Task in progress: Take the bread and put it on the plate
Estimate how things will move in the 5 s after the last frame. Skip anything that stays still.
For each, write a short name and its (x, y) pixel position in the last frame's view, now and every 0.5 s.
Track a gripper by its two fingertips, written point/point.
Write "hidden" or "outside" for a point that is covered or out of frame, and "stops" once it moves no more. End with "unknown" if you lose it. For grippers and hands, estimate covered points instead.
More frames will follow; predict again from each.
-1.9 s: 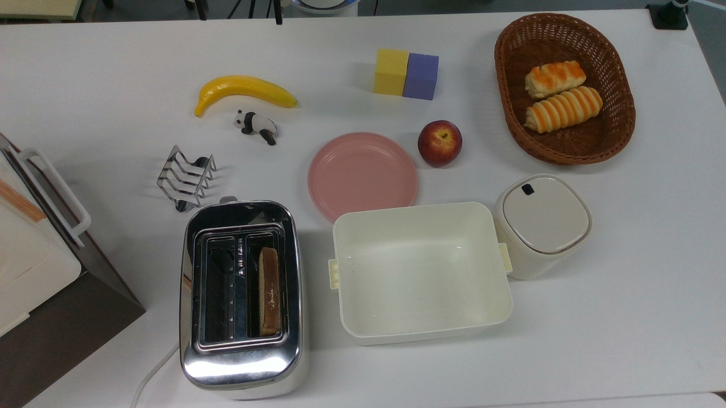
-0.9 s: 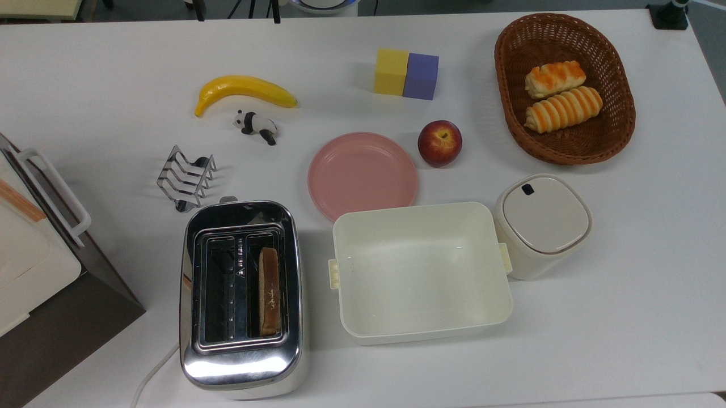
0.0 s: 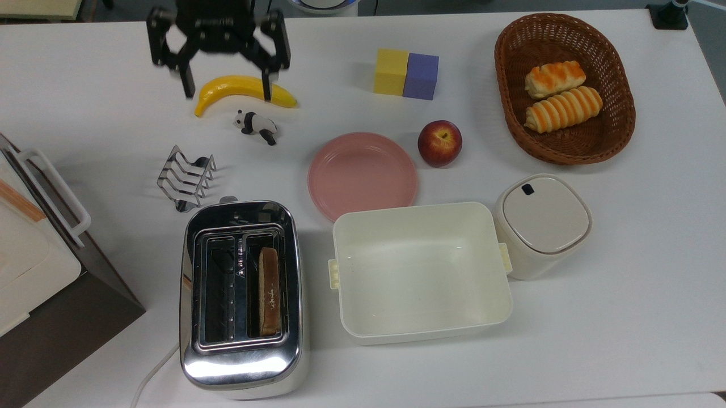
slice of brown bread: (270, 288) (270, 288) (270, 288) (270, 288) (270, 288) (268, 288) (255, 290) (252, 292) (252, 292) (252, 291) (266, 272)
gripper: (194, 92)/(265, 93) (174, 181)/(246, 182) (176, 217)/(250, 216) (230, 235)/(299, 228) (228, 257)/(295, 249) (210, 257)/(273, 252) (214, 261)/(258, 257) (236, 262)/(243, 262) (236, 262)/(242, 262) (237, 258)/(243, 257) (251, 236)/(257, 235)

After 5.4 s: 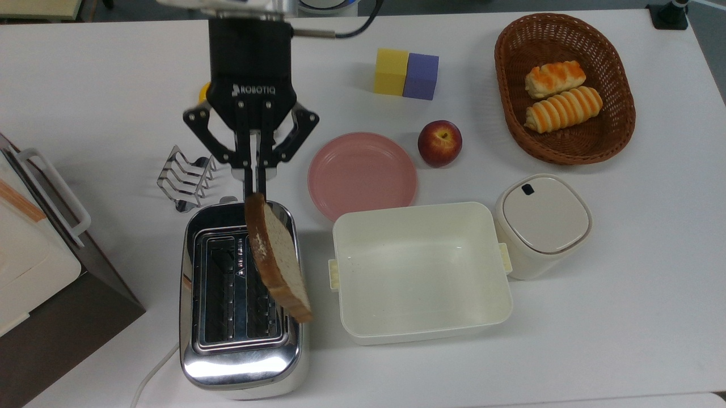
slice of brown bread: (278, 256) (292, 170) (308, 100) (324, 80) (330, 117) (327, 129) (318, 134) (317, 142) (324, 151) (338, 152) (354, 150)
gripper: (251, 206)/(257, 205) (250, 138)/(257, 138) (285, 21)/(292, 19) (303, 39)/(309, 37) (312, 85)/(316, 83) (315, 102)/(320, 100) (306, 110)/(310, 108) (307, 119)/(311, 117) (314, 133)/(318, 131) (337, 134)/(341, 132) (352, 134)/(355, 132)

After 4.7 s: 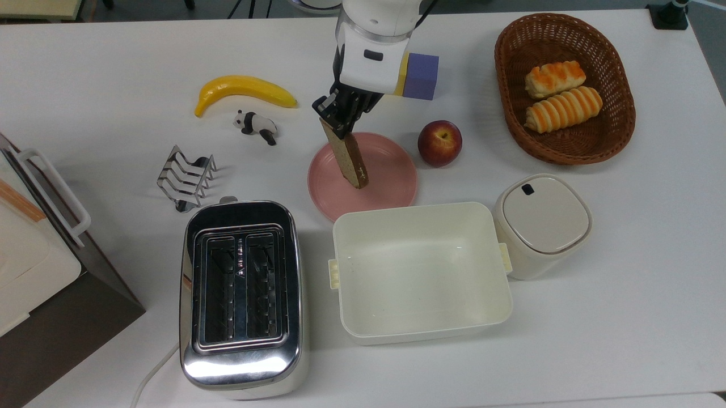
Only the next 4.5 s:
slice of brown bread: (344, 152) (360, 149) (366, 147) (373, 144) (372, 143) (361, 174) (367, 188) stops
gripper: (341, 135)/(344, 133) (358, 133)/(361, 131) (359, 133)/(362, 131) (374, 126)/(377, 124) (371, 126)/(375, 124) (348, 132)/(382, 114) (314, 129)/(362, 108) (256, 95)/(315, 81) outside (194, 16)/(266, 5)

